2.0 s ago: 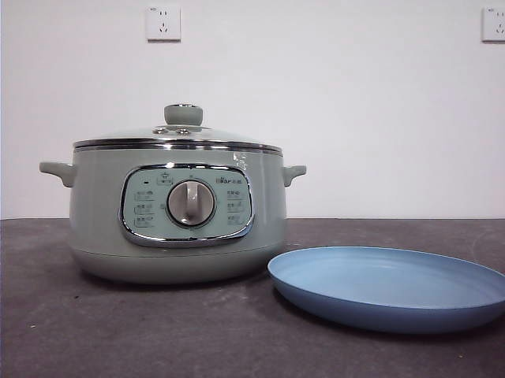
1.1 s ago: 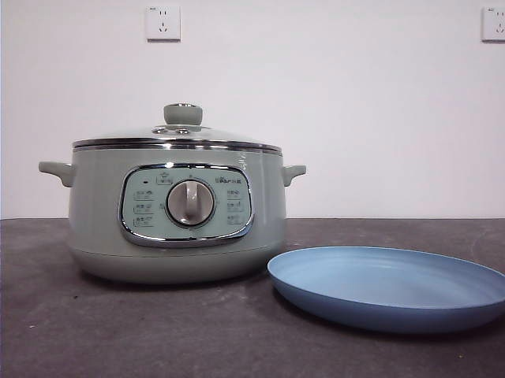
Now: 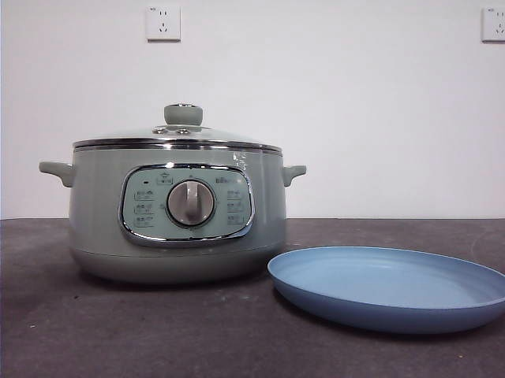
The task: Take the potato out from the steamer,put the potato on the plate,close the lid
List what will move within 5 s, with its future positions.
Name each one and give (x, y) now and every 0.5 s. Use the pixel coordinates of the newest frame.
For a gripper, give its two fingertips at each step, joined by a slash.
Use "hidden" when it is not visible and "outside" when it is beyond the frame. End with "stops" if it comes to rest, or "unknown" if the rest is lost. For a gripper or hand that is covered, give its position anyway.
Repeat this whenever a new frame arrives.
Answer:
glass steamer lid: (178, 132) (178, 132) (178, 132) (178, 132) (178, 132) (178, 132) (178, 132) (178, 132) (178, 131) (165, 104) (122, 28)
left gripper: outside outside outside outside (94, 16)/(138, 0) (150, 74)/(197, 54) (164, 112)/(214, 98) (167, 123)/(207, 118) (168, 122)/(200, 121) (162, 105)/(194, 102) outside

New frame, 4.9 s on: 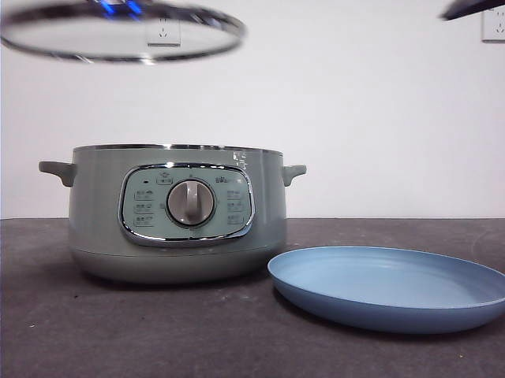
glass steamer lid: (122, 28) hidden hidden hidden hidden hidden (65, 0) (85, 2) (123, 37) (165, 103) (178, 130)
orange-brown potato: hidden hidden hidden hidden (195, 113) (336, 4) (398, 189) (393, 238) (390, 266) stops
left gripper: outside outside outside outside outside outside outside outside outside (153, 83)/(188, 81) (167, 118)/(200, 116)
right gripper: (410, 0)/(442, 17) (249, 3)/(297, 55) (145, 135)/(213, 150) (144, 196)/(208, 200) (168, 106)/(222, 111) (305, 4)/(364, 4) (359, 183)/(432, 175) (349, 236)/(433, 229) (353, 189)/(440, 199) outside outside

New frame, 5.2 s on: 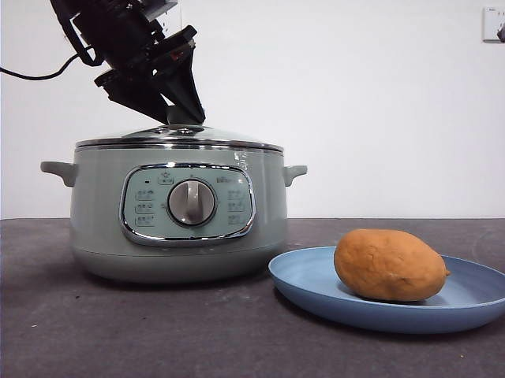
left gripper: (170, 124)/(202, 122) (162, 115)/(206, 103) outside outside outside outside outside outside outside outside outside
right gripper: outside outside (501, 0)/(495, 68) (464, 5)/(483, 49) (458, 0)/(468, 29) stops

